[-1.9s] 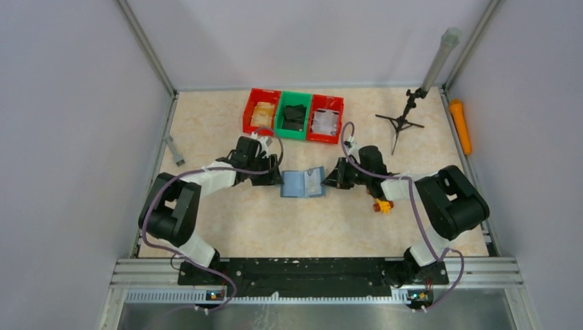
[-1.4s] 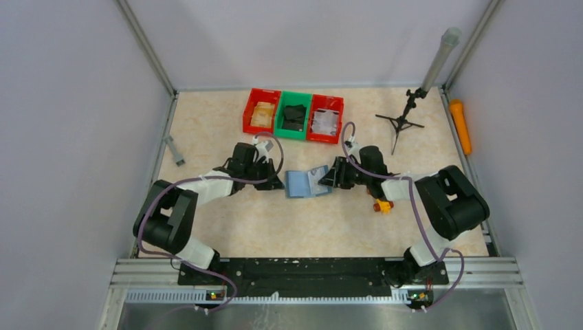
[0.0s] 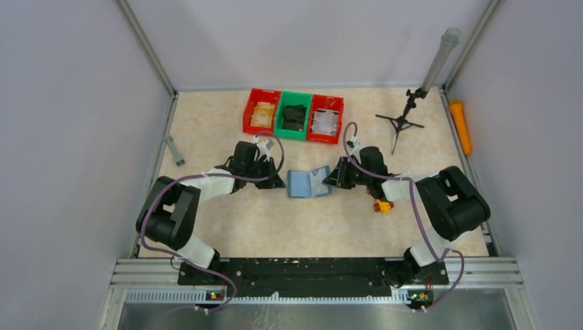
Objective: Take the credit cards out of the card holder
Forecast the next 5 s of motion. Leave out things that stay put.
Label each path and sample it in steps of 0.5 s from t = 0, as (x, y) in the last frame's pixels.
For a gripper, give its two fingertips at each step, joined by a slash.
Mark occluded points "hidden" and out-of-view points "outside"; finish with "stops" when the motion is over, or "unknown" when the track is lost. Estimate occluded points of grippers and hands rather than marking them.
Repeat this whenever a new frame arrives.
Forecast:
blue card holder: (310, 182) (307, 184) (303, 181) (302, 174) (301, 176) (295, 179) (297, 179) (302, 178) (314, 179) (315, 185) (317, 191)
silver credit card: (319, 181) (317, 181) (313, 178) (311, 172) (309, 172) (304, 176) (304, 176) stops
robot's left gripper: (284, 186)/(284, 186) (279, 185)/(285, 184) (289, 176)/(293, 177) (299, 176)/(301, 177) (300, 174)/(301, 176) (297, 172)/(297, 172) (295, 172)/(295, 172) stops
robot's right gripper: (323, 182)/(325, 182) (322, 181)/(322, 181) (319, 178)/(319, 178) (317, 171)/(317, 171) (315, 173)/(315, 173) (311, 176)/(311, 176) (311, 176)/(311, 176) (319, 175)/(319, 175) (328, 177)/(328, 177) (329, 188)/(336, 190) (323, 183)/(333, 180)

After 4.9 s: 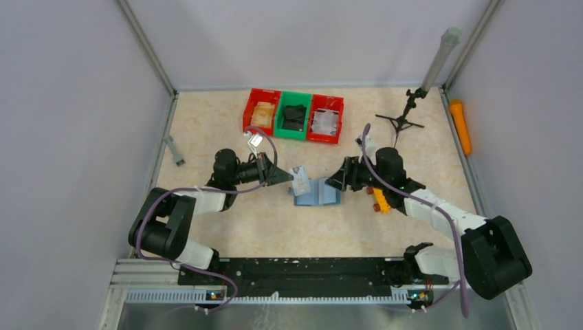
silver credit card: (301, 180) (306, 181) (308, 184) (308, 186) (311, 173) (321, 141) (328, 114) (328, 106) (327, 107) (326, 114) (325, 120)
robot's left gripper: (293, 176)/(293, 176) (298, 178)/(298, 178) (301, 180)/(301, 180) (301, 181)/(301, 181) (297, 177)/(300, 180) (282, 174)/(291, 176) stops
robot's right gripper: (326, 182)/(336, 179) (313, 186)/(318, 183) (313, 182)/(314, 180) (311, 184)/(312, 183) (314, 177)/(314, 177) (325, 138)/(325, 138) (333, 113)/(333, 113) (332, 107)/(332, 107) (327, 108)/(327, 108) (325, 102)/(326, 111) (326, 102)/(331, 114)

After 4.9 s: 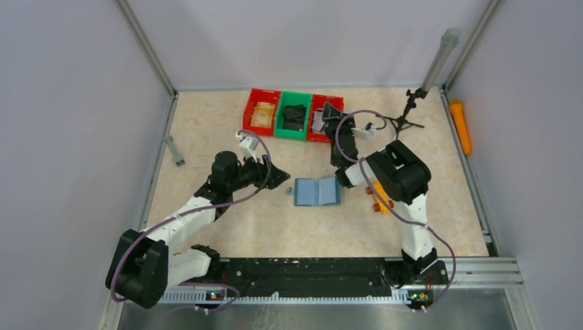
blue card holder: (317, 191) (317, 191) (317, 191) (317, 191) (317, 191) (311, 184) (307, 180) (304, 180) (303, 181) (304, 181) (313, 185)
robot's left gripper: (279, 172)/(289, 175) (275, 174)/(288, 176) (275, 173)/(288, 176) (280, 176)/(292, 179) (286, 184)/(298, 185) (292, 191)/(302, 191) (295, 187)/(300, 186) (299, 186)/(299, 186) (301, 186)/(301, 186) (303, 188)/(304, 188) (301, 189)/(305, 189)
robot's right gripper: (326, 104)/(330, 115) (332, 117)/(345, 124) (339, 138)/(361, 140) (336, 185)/(355, 186) (331, 199)/(345, 200) (328, 190)/(328, 190) (319, 182)/(319, 182) (310, 186)/(310, 186) (309, 187)/(309, 187) (307, 188)/(308, 188) (316, 189)/(318, 189)

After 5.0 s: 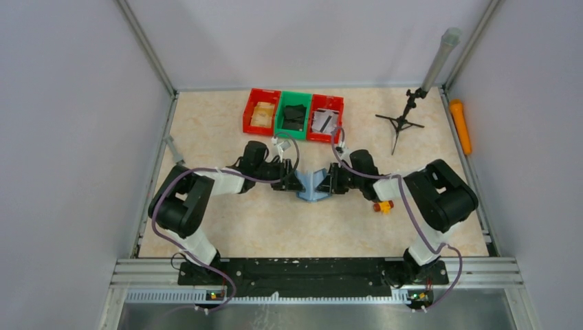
robot's left gripper: (301, 189)/(305, 189) (304, 187)/(306, 187) (303, 186)/(305, 186) (304, 185)/(305, 185) (305, 185)/(305, 185) (304, 187)/(304, 187) (296, 186)/(297, 186) (296, 183)/(300, 182) (308, 187)/(311, 186) (304, 190)/(310, 189) (281, 174)/(296, 178)
robot's right gripper: (316, 189)/(318, 189) (312, 190)/(316, 190) (306, 190)/(317, 189) (305, 190)/(316, 190) (307, 192)/(314, 192) (307, 191)/(315, 192) (320, 181)/(330, 183) (326, 185)/(329, 185) (318, 187)/(320, 187) (336, 171)/(340, 171) (355, 165)/(371, 167)

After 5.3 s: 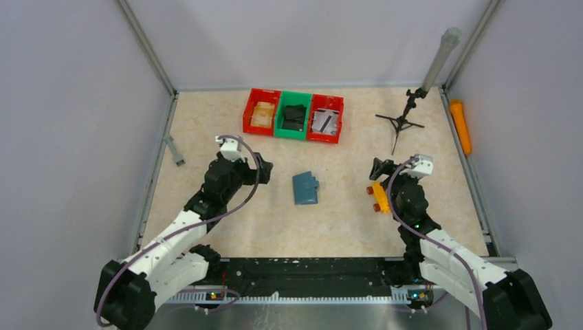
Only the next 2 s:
robot's left gripper: (248, 163)/(271, 164) (206, 167)/(231, 160) (198, 171)/(222, 164) (199, 166)/(222, 162) (198, 160)/(222, 155)
robot's right gripper: (377, 159)/(399, 164) (391, 165)/(417, 168) (396, 168)/(421, 172) (398, 154)/(425, 160) (398, 156)/(424, 162)

